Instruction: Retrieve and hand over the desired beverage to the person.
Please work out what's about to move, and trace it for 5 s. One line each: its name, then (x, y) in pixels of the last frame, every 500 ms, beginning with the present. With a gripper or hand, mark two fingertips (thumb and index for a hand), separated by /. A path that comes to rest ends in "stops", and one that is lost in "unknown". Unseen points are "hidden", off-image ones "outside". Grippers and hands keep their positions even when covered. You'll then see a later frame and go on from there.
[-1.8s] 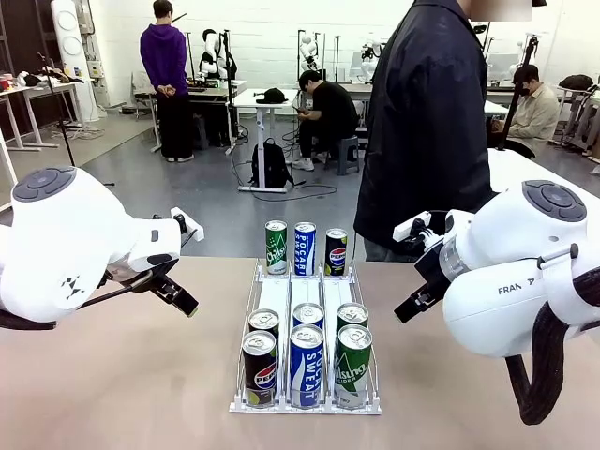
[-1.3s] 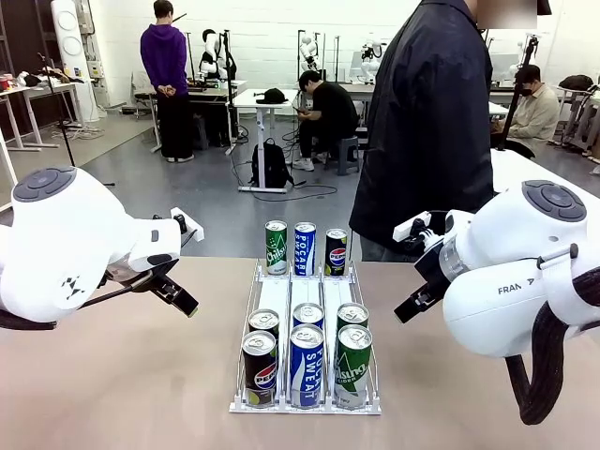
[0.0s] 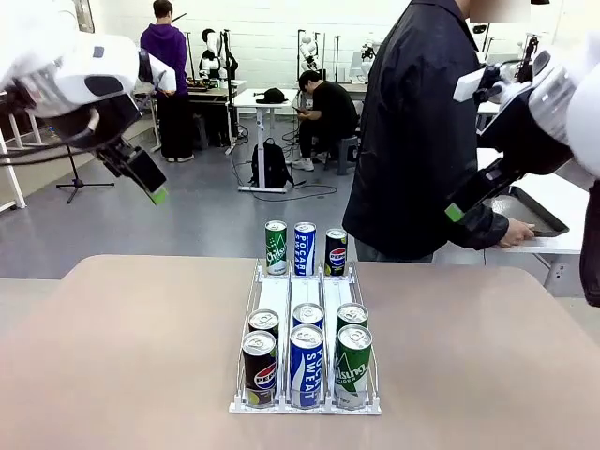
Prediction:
black serving tray: (518, 212) (516, 199) (502, 200) (435, 186) (381, 182) (353, 183) (325, 181) (306, 174) (296, 164) (295, 161) (292, 158)
small black Pepsi can: (336, 252) (336, 252) (336, 252) (336, 252) (336, 252) (336, 252) (336, 252) (336, 252) (336, 249) (339, 231) (345, 172)
hand on the left: (534, 226)/(532, 235) (534, 215)/(530, 226) (445, 198)/(442, 207) (356, 173)/(360, 182) (287, 163)/(296, 171) (262, 172)/(273, 175) (239, 184)/(250, 184) (226, 177)/(239, 183) (223, 159)/(238, 171) (223, 150)/(239, 163) (222, 143)/(240, 158)
hand on the right: outside (509, 168)/(499, 173) (540, 177)/(529, 185) (510, 176)/(494, 179) (478, 179)/(461, 179) (447, 184)/(431, 182) (403, 172)/(401, 182) (378, 159)/(379, 178) (370, 157)/(365, 176) (352, 178)/(355, 196) (341, 144)/(351, 157)
robot's left gripper: (160, 197)/(125, 173) (122, 183)/(94, 171) (2, 154)/outside outside stops
robot's right gripper: (491, 193)/(453, 214) (558, 185)/(519, 201) outside stops

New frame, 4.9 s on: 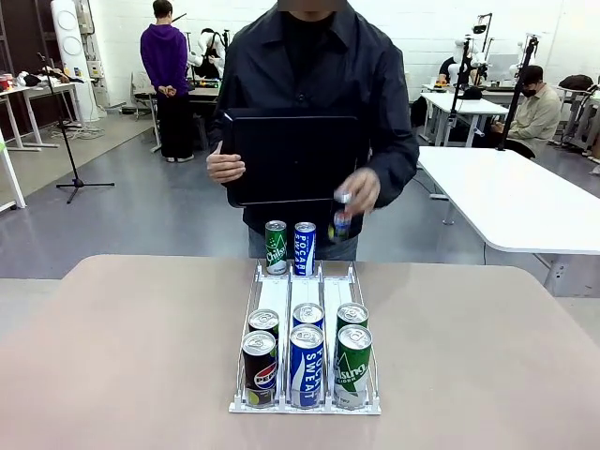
black serving tray: (293, 158) (292, 158) (292, 157) (293, 158) (294, 158) (297, 159) (312, 161) (328, 164) (333, 165) (323, 165) (314, 165)
small black Pepsi can: (341, 217) (341, 73) (335, 67) (333, 159) (333, 247) stops
hand on the left: (222, 143)/(240, 157) (221, 143)/(240, 158) (221, 143)/(240, 158) (222, 143)/(240, 158) (222, 143)/(240, 159) (225, 144)/(243, 160) (240, 145)/(258, 163) (255, 147)/(272, 166) (259, 149)/(277, 168) (249, 152)/(267, 169) (239, 155)/(256, 171)
hand on the right: (338, 194)/(347, 212) (341, 45)/(351, 54) (340, 24)/(338, 42) (336, 124)/(335, 141) (331, 224)/(335, 237) (334, 225)/(338, 238) (356, 201)/(353, 213) (378, 177)/(369, 189) (389, 163)/(375, 174) (380, 162)/(367, 174) (372, 161)/(360, 173)
robot's left gripper: outside outside outside outside outside outside outside (92, 178)/(51, 168) (184, 253)/(115, 237) (240, 281)/(171, 280) (237, 280)/(168, 278)

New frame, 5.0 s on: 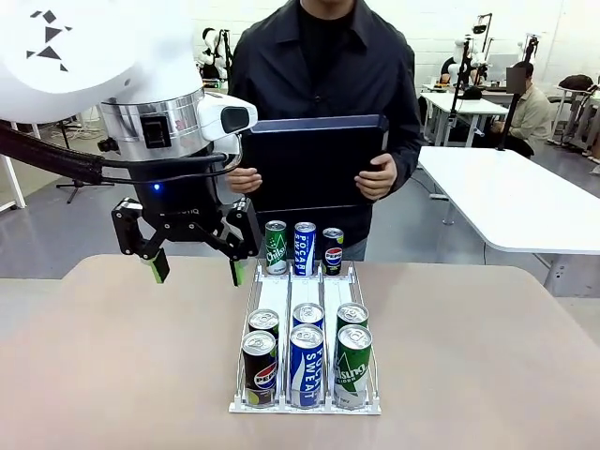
black serving tray: (314, 165) (312, 164) (309, 163) (308, 162) (307, 162) (307, 163) (307, 164) (307, 164) (306, 159) (305, 154) (308, 171)
black Pepsi can: (260, 369) (260, 369) (260, 369) (260, 369) (260, 369) (260, 369) (258, 368) (258, 368) (259, 306) (259, 244) (265, 212)
black Pepsi can: (264, 345) (264, 345) (264, 345) (264, 345) (264, 345) (264, 345) (264, 345) (264, 345) (263, 355) (261, 365) (261, 369)
hand on the left: (239, 155)/(256, 171) (237, 157)/(254, 174) (235, 159)/(253, 177) (234, 159)/(251, 176) (233, 158)/(250, 175) (233, 159)/(250, 176) (233, 159)/(250, 176) (233, 159)/(250, 176) (227, 157)/(243, 173) (221, 155)/(235, 170) (213, 172)/(227, 181)
hand on the right: (372, 161)/(360, 173) (376, 159)/(360, 169) (379, 156)/(360, 165) (380, 153)/(361, 162) (381, 152)/(362, 161) (380, 154)/(361, 162) (380, 155)/(361, 163) (380, 154)/(361, 162) (382, 149)/(363, 160) (384, 144)/(364, 157) (398, 160)/(377, 171)
robot's left gripper: (237, 280)/(168, 278) (251, 311)/(188, 308) (269, 343)/(211, 340) (278, 341)/(223, 340) (281, 347)/(227, 346) (278, 349)/(235, 348) (271, 351)/(244, 350) (274, 350)/(242, 350) (279, 328)/(243, 325) (274, 230)/(230, 226) (300, 158)/(256, 160)

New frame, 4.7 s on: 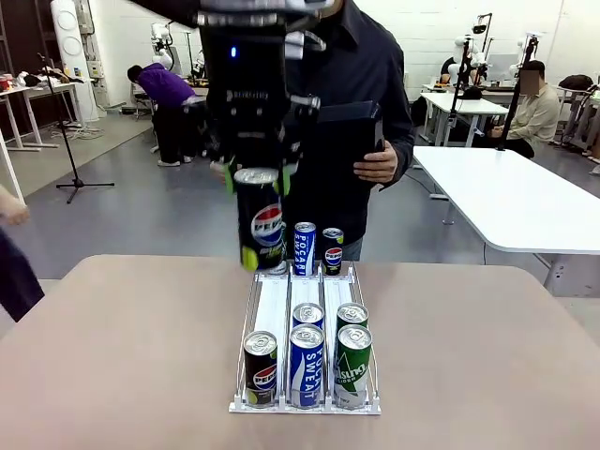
black serving tray: (305, 152) (310, 183) (316, 215) (307, 227) (309, 227) (306, 221) (307, 215) (308, 215) (312, 216) (315, 216) (327, 208)
black Pepsi can: (260, 219) (269, 207) (278, 194) (278, 194) (257, 174) (247, 179) (244, 186) (242, 188) (246, 189) (248, 188) (260, 180)
hand on the left: (218, 155)/(232, 169) (209, 184)/(224, 189) (200, 214)/(216, 209) (187, 220)/(203, 218) (187, 217)/(205, 217) (186, 211)/(203, 210) (186, 205)/(204, 205) (187, 202)/(205, 202) (193, 201)/(208, 204) (197, 201)/(212, 204) (209, 193)/(224, 196)
hand on the right: (384, 143)/(365, 157) (407, 172)/(385, 180) (429, 201)/(406, 204) (422, 215)/(404, 214) (429, 214)/(409, 215) (429, 210)/(406, 211) (429, 205)/(406, 207) (432, 205)/(409, 207) (436, 206)/(412, 210) (437, 207)/(413, 210) (446, 203)/(424, 205)
robot's left gripper: (284, 189)/(240, 187) (300, 162)/(257, 163) (300, 163)/(257, 164) (300, 163)/(257, 164) (276, 153)/(241, 152) (261, 158)/(230, 158) (262, 166)/(230, 164) (265, 165)/(221, 162) (268, 164)/(217, 161) (269, 136)/(214, 135) (187, 50)/(133, 56)

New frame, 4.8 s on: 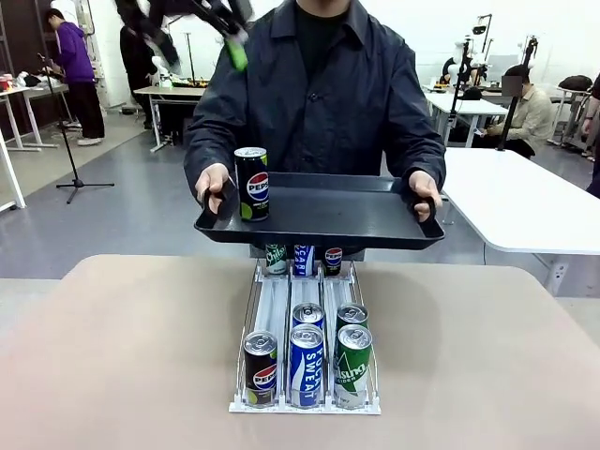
black serving tray: (319, 211) (338, 203) (333, 198) (323, 187) (309, 176) (285, 174) (242, 172) (222, 171) stops
black Pepsi can: (252, 184) (273, 174) (271, 170) (268, 162) (263, 154) (240, 153) (197, 149) (176, 148) stops
blue Pocari Sweat can: (305, 249) (305, 249) (305, 249) (305, 249) (305, 249) (305, 249) (305, 249) (305, 249) (305, 246) (310, 164) (311, 49)
hand on the left: (201, 196)/(216, 200) (222, 188)/(235, 189) (223, 183)/(236, 186) (224, 176)/(236, 177) (224, 169)/(234, 168) (203, 166)/(214, 167) (169, 153)/(176, 161) (154, 148)/(158, 160) (153, 150)/(157, 161) (154, 150)/(158, 163) (157, 153)/(161, 164)
hand on the right: (439, 204)/(416, 207) (457, 201)/(435, 201) (448, 197)/(427, 196) (426, 188)/(408, 186) (395, 176)/(382, 176) (363, 168)/(359, 179) (319, 165)/(317, 181) (300, 195)/(303, 208) (299, 229)/(312, 241) (318, 141)/(323, 159) (328, 40)/(337, 45)
robot's left gripper: (241, 72)/(181, 73) (110, 73)/(73, 87) (74, 87)/(43, 108) stops

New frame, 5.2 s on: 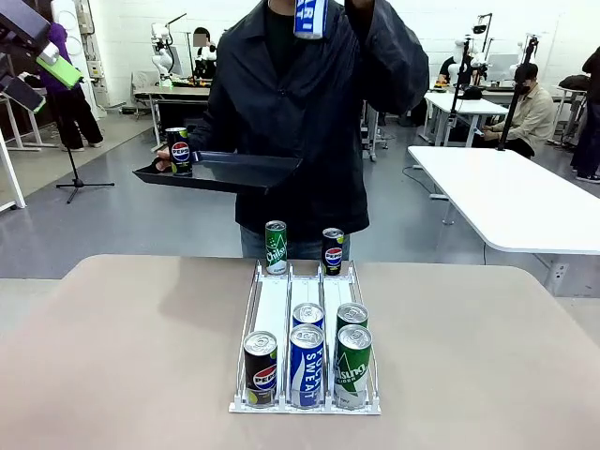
black serving tray: (225, 172) (224, 174) (223, 174) (220, 173) (220, 176) (222, 178) (246, 179) (300, 182) (325, 184) (331, 188) (331, 187)
black Pepsi can: (179, 152) (178, 153) (177, 154) (174, 153) (174, 154) (175, 155) (199, 157) (250, 163) (278, 165) stops
blue Pocari Sweat can: (311, 3) (309, 13) (308, 40) (301, 121) (305, 213) (306, 248) stops
hand on the left: (158, 154)/(162, 165) (158, 155)/(161, 167) (156, 155)/(160, 167) (155, 153)/(158, 165) (155, 155)/(158, 167) (156, 156)/(159, 168) (174, 161)/(179, 171) (215, 175)/(224, 178) (237, 180)/(248, 180) stops
hand on the right: (332, 0)/(342, 0) (330, 2)/(335, 0) (319, 17)/(313, 18) (311, 85)/(307, 110) (307, 191)/(308, 206) (302, 231)/(306, 245) (324, 221)/(326, 231) (384, 193)/(376, 193) (414, 187)/(400, 186) (420, 187)/(404, 190) (419, 188)/(405, 189)
robot's left gripper: (75, 86)/(43, 108) (75, 86)/(43, 108) (75, 86)/(43, 108) (75, 86)/(43, 108) (75, 86)/(43, 108) (75, 86)/(43, 108) (75, 86)/(43, 108) (75, 86)/(43, 108) (114, 103)/(76, 119) (282, 211)/(213, 200) (327, 261)/(262, 259)

